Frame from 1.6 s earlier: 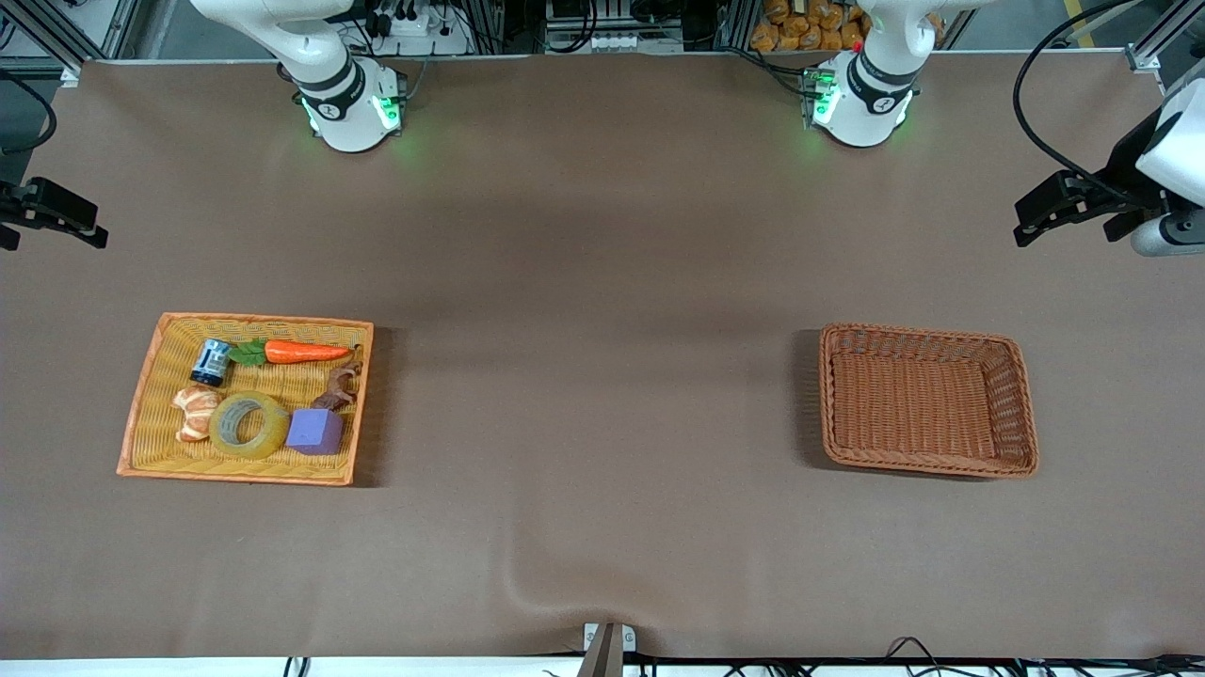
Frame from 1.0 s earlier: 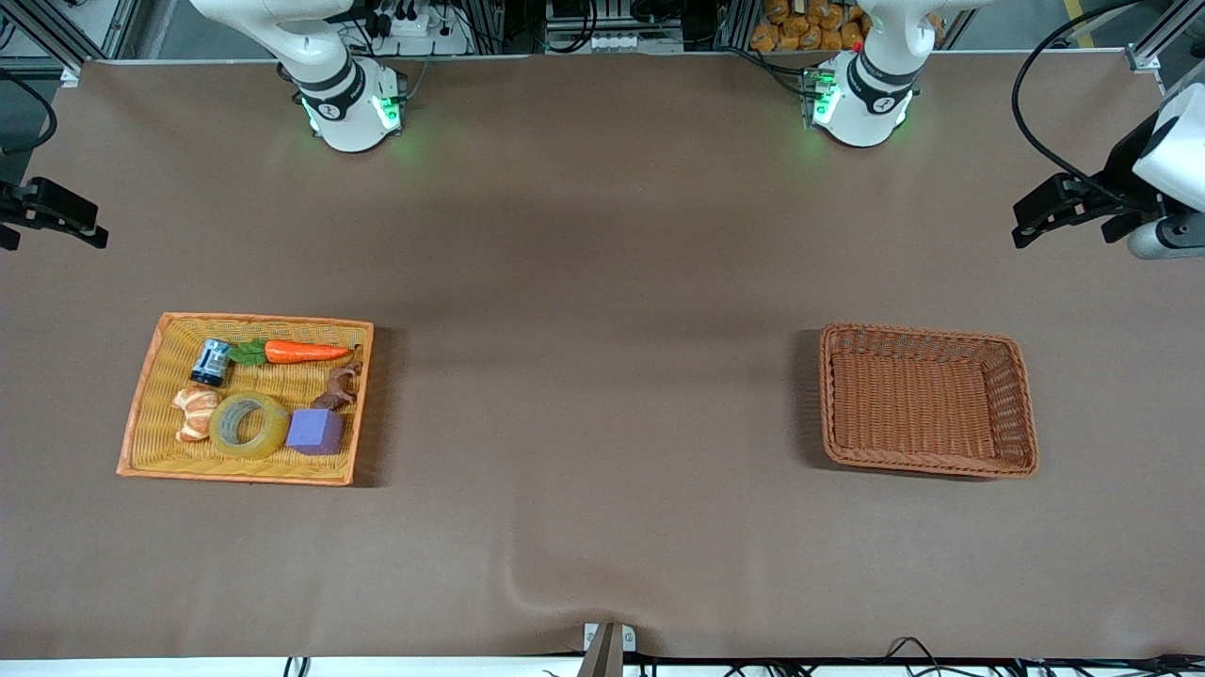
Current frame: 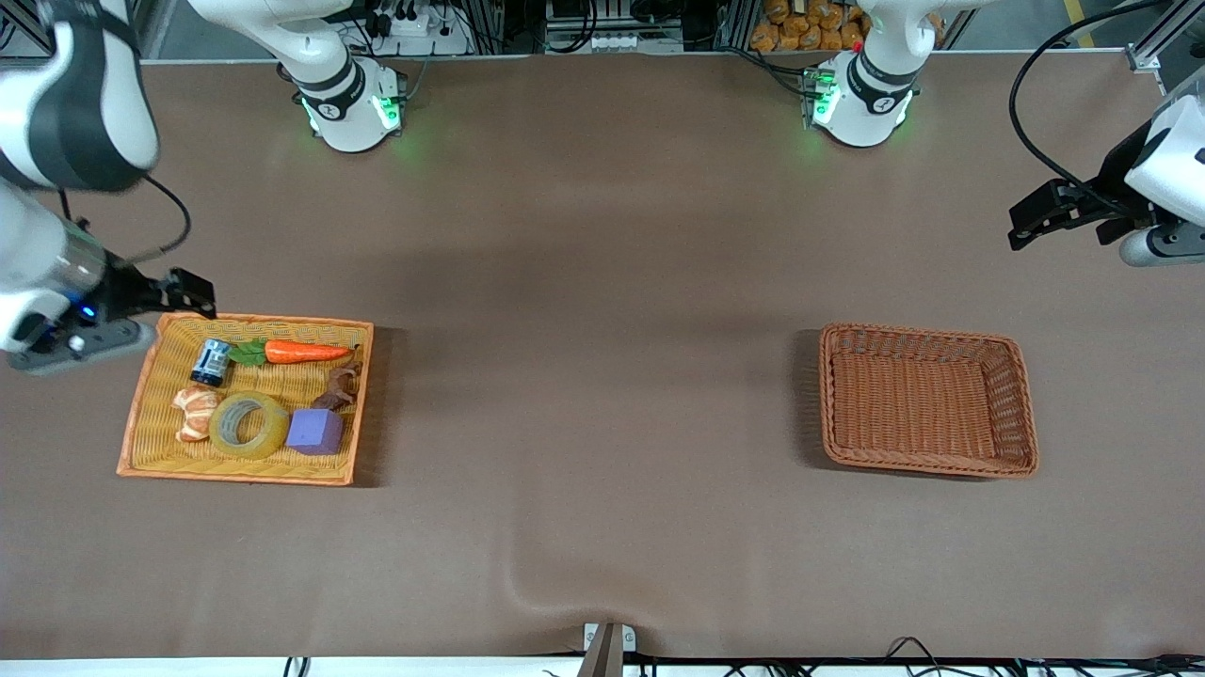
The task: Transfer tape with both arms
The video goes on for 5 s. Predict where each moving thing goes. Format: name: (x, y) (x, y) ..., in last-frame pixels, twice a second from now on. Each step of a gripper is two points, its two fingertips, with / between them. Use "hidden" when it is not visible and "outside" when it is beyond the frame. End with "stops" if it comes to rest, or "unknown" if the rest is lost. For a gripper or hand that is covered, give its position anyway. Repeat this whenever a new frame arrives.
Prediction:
yellow tape roll: (248, 425) (248, 425) (248, 425) (248, 425) (253, 421) (303, 403) (446, 378) (588, 353) (638, 341) stops
robot's left gripper: (1016, 244)/(1096, 237) (1013, 245)/(1093, 239) (1013, 245)/(1093, 239) (1013, 246)/(1093, 239) (1014, 247)/(1094, 241) (1013, 250)/(1093, 243) (1014, 254)/(1093, 247) (996, 265)/(1073, 260) (932, 285)/(1002, 276) (777, 323)/(837, 309) (625, 328)/(675, 312)
robot's right gripper: (141, 332)/(210, 314) (217, 403)/(264, 373) (240, 428)/(283, 395) (263, 423)/(284, 407) (255, 406)/(266, 398) (339, 380)/(352, 372) (578, 345)/(592, 342) (650, 345)/(662, 345) (618, 358)/(665, 356) (452, 364)/(516, 359) (231, 343)/(303, 333)

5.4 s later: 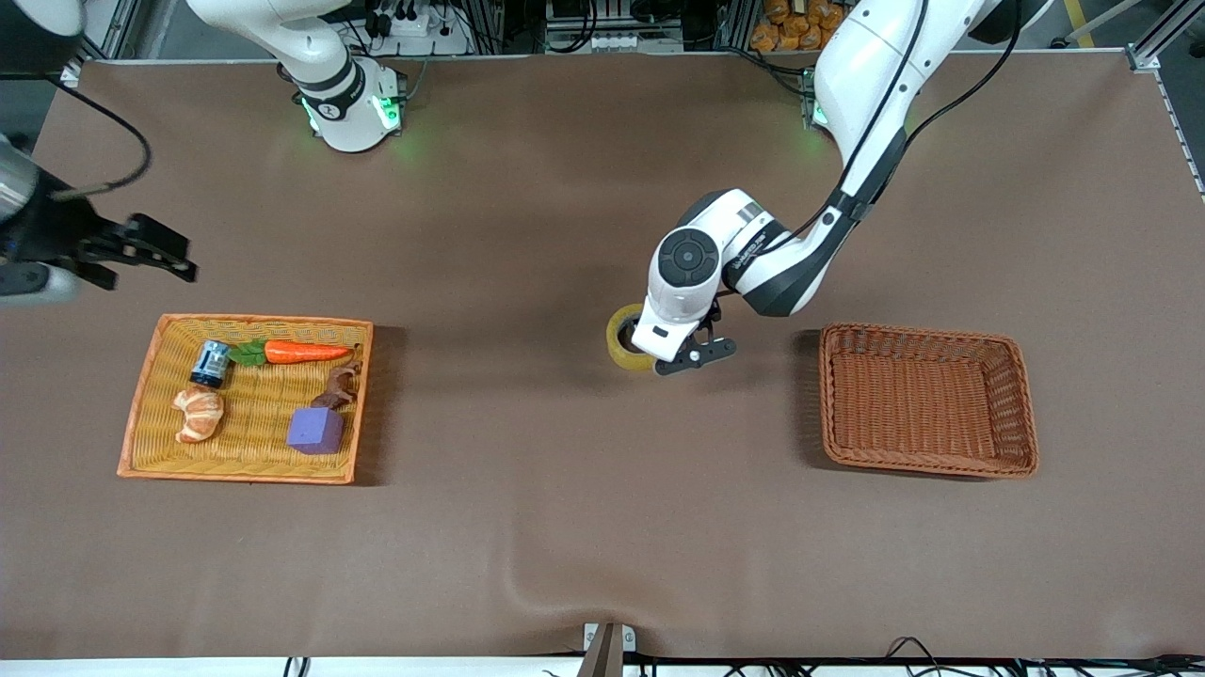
yellow tape roll: (638, 337) (639, 338) (651, 351) (760, 378) (902, 388) (919, 395) stops
robot's left gripper: (648, 341)/(695, 326) (649, 341)/(686, 329) (664, 343)/(675, 339) (772, 369)/(785, 365) (936, 383)/(949, 380) (946, 391)/(958, 389) (977, 416)/(1029, 412) (1030, 316)/(1113, 310) (1042, 262)/(1128, 258) (1047, 253)/(1131, 250) (1038, 243)/(1121, 240)
robot's right gripper: (122, 285)/(196, 278) (19, 236)/(97, 233) (18, 230)/(99, 228) (18, 236)/(98, 234) (25, 238)/(104, 235) (29, 239)/(105, 236) (27, 238)/(103, 236) (23, 236)/(99, 235) (22, 235)/(98, 234) (12, 233)/(91, 234) (12, 232)/(90, 233)

